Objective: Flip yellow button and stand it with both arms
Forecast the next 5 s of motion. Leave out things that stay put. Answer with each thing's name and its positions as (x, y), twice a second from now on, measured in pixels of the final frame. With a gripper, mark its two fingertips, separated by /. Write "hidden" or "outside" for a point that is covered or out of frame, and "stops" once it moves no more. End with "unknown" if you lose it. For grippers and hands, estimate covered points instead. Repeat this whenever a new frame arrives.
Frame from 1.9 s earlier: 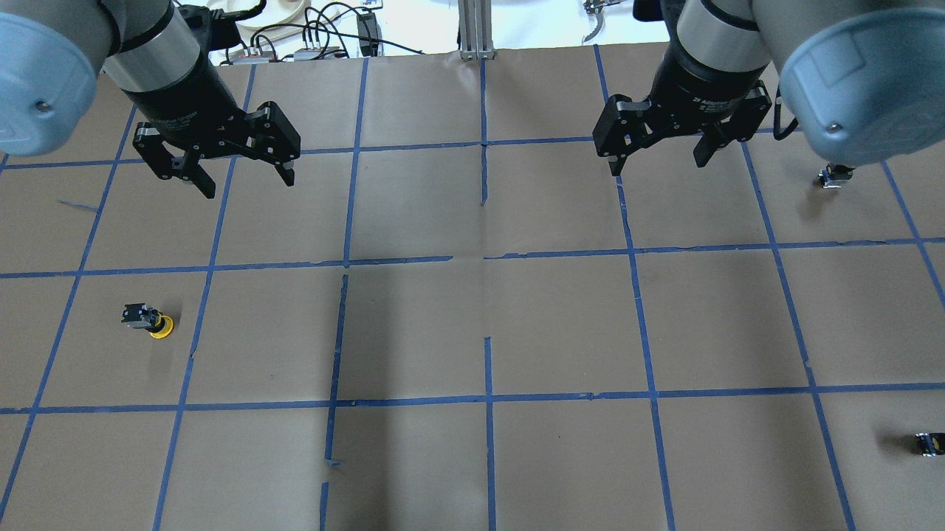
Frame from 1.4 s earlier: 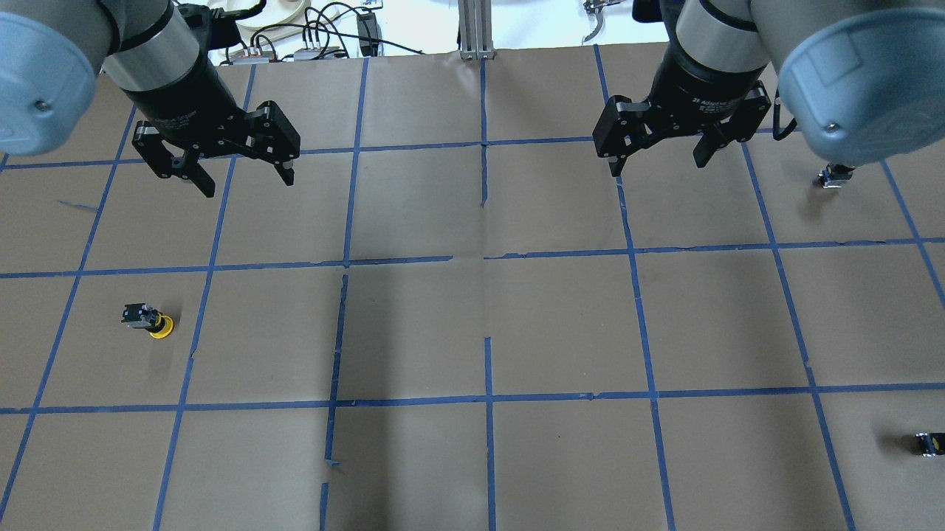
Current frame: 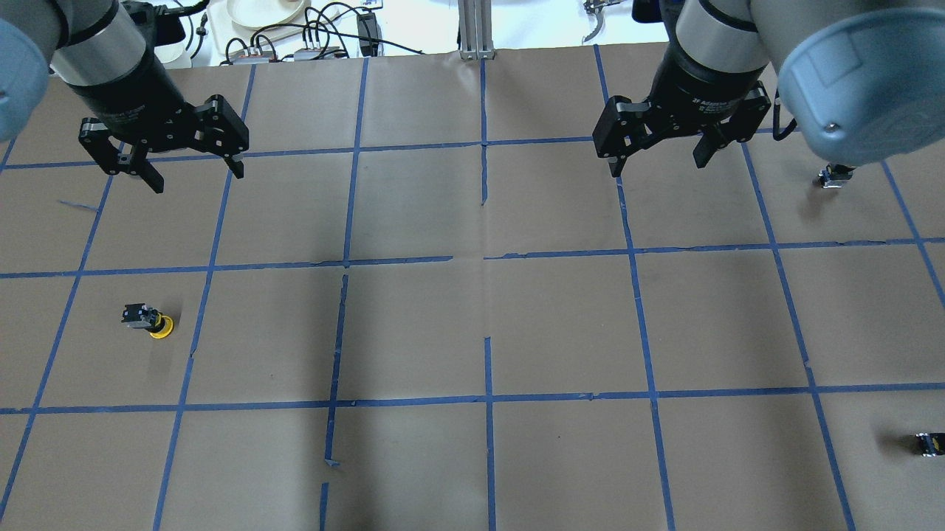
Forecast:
robot's left gripper: (165, 187)/(238, 174) (96, 204)/(167, 188) (56, 248)/(121, 234) (69, 296)/(128, 284) (90, 313)/(147, 304) (97, 316)/(153, 307) (104, 322)/(158, 314) (119, 325)/(157, 319) (122, 324)/(156, 319) stops

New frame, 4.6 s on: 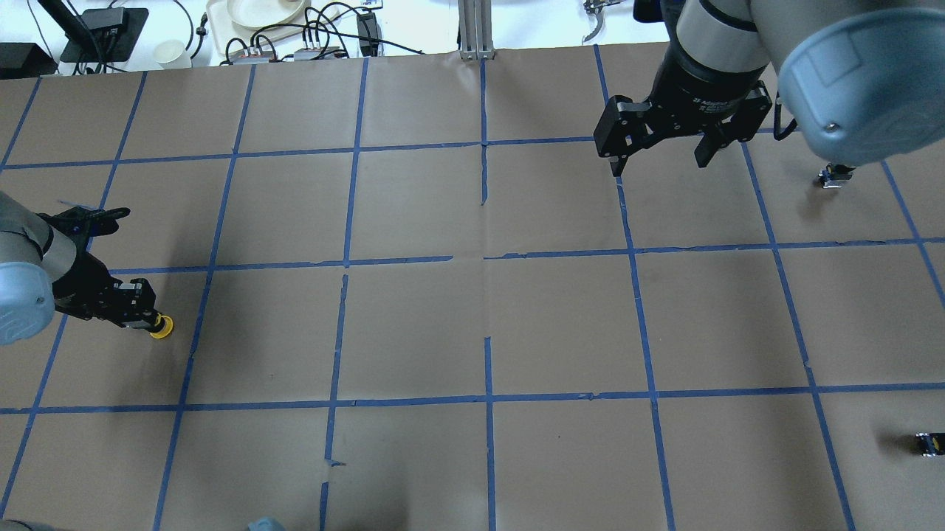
yellow push button: (148, 320) (146, 319) (140, 299) (188, 248) (282, 194) (376, 140) (453, 85) (487, 60) (504, 55) (509, 55) (513, 56)
robot's left gripper: (125, 322)/(155, 318) (127, 321)/(150, 318) (116, 307)/(140, 303) (154, 245)/(178, 235) (267, 201)/(285, 181) (361, 151)/(371, 121) (447, 103)/(450, 65) (474, 58)/(472, 16) (491, 77)/(487, 36) (498, 78)/(494, 37) (499, 78)/(495, 36)
robot's right gripper: (618, 168)/(696, 161) (618, 167)/(695, 160) (618, 166)/(696, 159) (618, 167)/(696, 160) (626, 161)/(705, 154) (677, 141)/(757, 149) (705, 121)/(767, 173) (645, 40)/(668, 137) outside/(596, 100) (528, 21)/(544, 119) (517, 22)/(530, 107)

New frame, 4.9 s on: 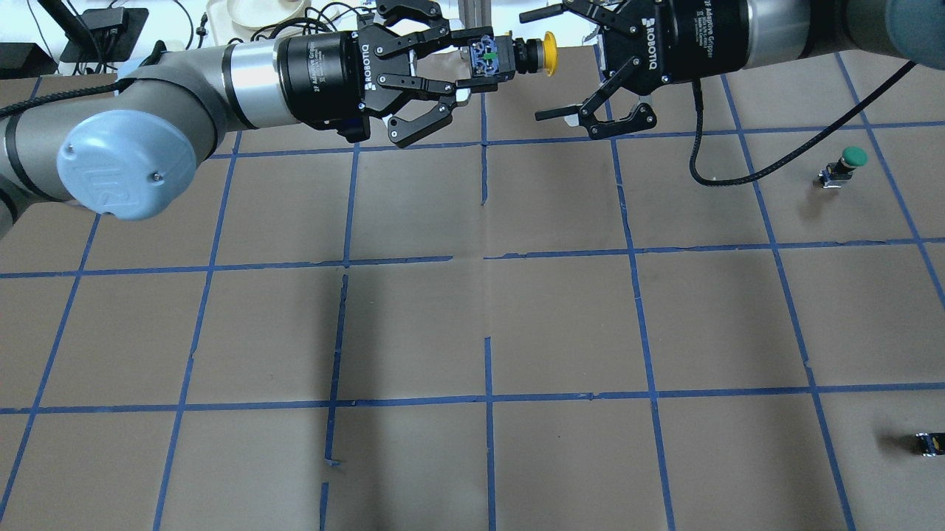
yellow push button: (512, 56) (514, 56) (519, 55) (542, 56) (608, 98) (676, 164) (735, 225) (796, 260) (855, 284) (881, 283) (879, 293)
robot's left gripper: (499, 79)/(495, 37) (499, 75)/(495, 33) (497, 72)/(492, 17) (480, 81)/(475, 1) (418, 97)/(428, 23) (355, 136)/(374, 72) (266, 190)/(309, 144) (172, 201)/(240, 163) (127, 193)/(205, 165) (192, 194)/(273, 180) (193, 197)/(271, 189)
robot's right gripper: (520, 19)/(534, 112) (513, 41)/(521, 88) (517, 41)/(524, 85) (532, 38)/(538, 76) (606, 63)/(614, 96) (668, 148)/(687, 169) (724, 216)/(748, 225) (784, 255)/(810, 256) (848, 286)/(874, 282) (878, 285)/(900, 278) (879, 296)/(900, 288)

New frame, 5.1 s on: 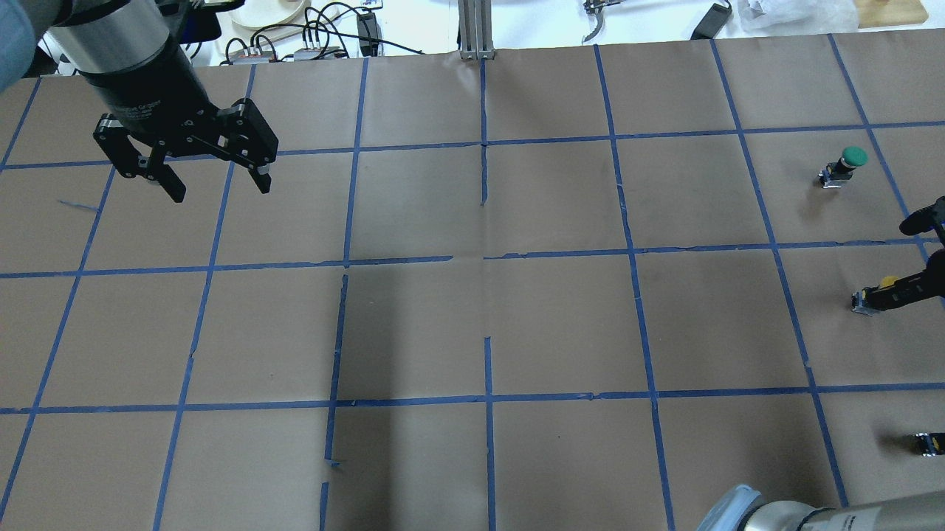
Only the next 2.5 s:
robot's left gripper: (186, 199)/(264, 190) (175, 233)/(254, 222) (185, 237)/(263, 228) (186, 236)/(264, 226) (180, 232)/(258, 223) (178, 219)/(257, 210)
robot's right gripper: (876, 299)/(900, 290) (882, 295)/(932, 277) (909, 235)/outside (862, 159)/(933, 155) (713, 158)/(799, 156) (654, 169)/(738, 169)

